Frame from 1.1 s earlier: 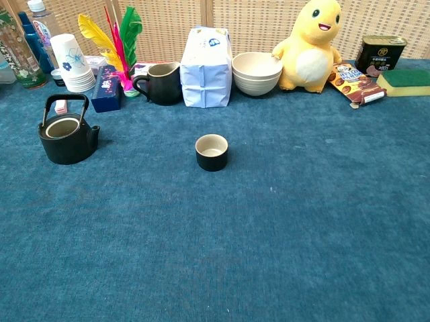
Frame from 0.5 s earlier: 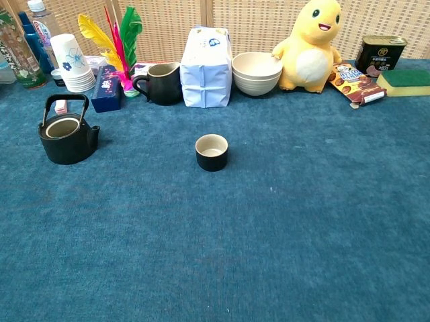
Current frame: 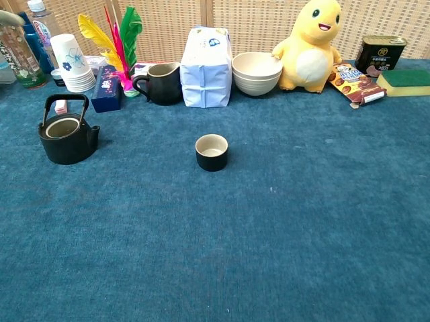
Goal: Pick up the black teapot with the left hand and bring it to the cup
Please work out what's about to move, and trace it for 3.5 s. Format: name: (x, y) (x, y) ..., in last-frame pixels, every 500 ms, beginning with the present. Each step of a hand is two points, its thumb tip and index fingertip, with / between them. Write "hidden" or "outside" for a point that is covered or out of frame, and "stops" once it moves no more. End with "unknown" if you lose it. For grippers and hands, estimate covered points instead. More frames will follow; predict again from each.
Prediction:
black teapot: (68, 134) (68, 134) (68, 134) (68, 134) (68, 133) (78, 126) (103, 109) (145, 110)
left robot hand: (0, 75)/(23, 22) (58, 108)/(82, 52) (76, 112)/(97, 61) (82, 112)/(98, 76) (82, 111)/(90, 98) (89, 102)/(92, 96) (110, 84)/(112, 77) (153, 85)/(156, 78)

